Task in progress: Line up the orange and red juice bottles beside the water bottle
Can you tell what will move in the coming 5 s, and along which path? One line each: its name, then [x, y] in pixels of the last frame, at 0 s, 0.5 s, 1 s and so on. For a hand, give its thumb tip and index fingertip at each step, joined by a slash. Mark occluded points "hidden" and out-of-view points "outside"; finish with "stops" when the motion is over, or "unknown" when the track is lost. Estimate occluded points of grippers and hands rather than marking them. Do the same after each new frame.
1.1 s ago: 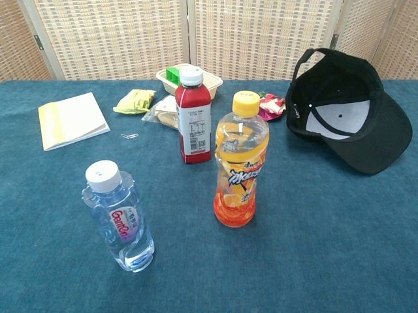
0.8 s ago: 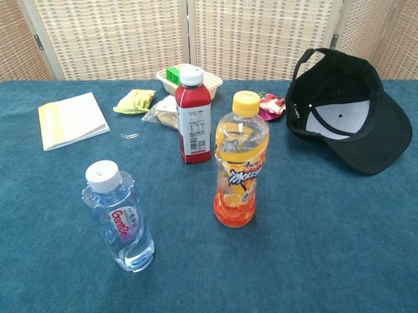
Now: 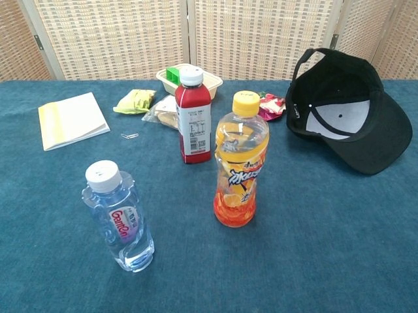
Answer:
orange drink bottle with yellow cap: [240, 160] [240, 160] [240, 160] [240, 160] [239, 157] [243, 173] [228, 194] [228, 204] [225, 207] stops
five-fingered robot hand: outside [394, 176]/[336, 89] [309, 175]/[263, 98] [262, 177]/[224, 105] [241, 163]/[211, 123] [244, 183]/[207, 146] [229, 206]/[192, 168] [239, 217]/[195, 163] [267, 173]/[216, 78] [277, 109]/[252, 30] [230, 118]/[216, 58]

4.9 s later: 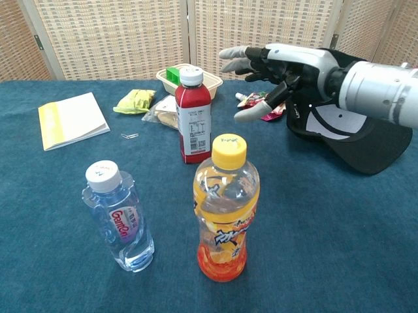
red juice bottle with white cap: [194, 117] [194, 117] [195, 115] [200, 111] [271, 100] [315, 160] [328, 194] [329, 214] [327, 214] [328, 217] [329, 217]
five-fingered robot hand: [235, 117]/[219, 55] [210, 121]/[202, 69] [197, 120]/[189, 78] [201, 110]/[186, 78] [280, 103]/[255, 69] [335, 167]/[294, 127] [351, 203]/[302, 161] [351, 224]/[302, 182] [350, 226]/[300, 182] [368, 223]/[298, 141] [402, 157]/[350, 69]

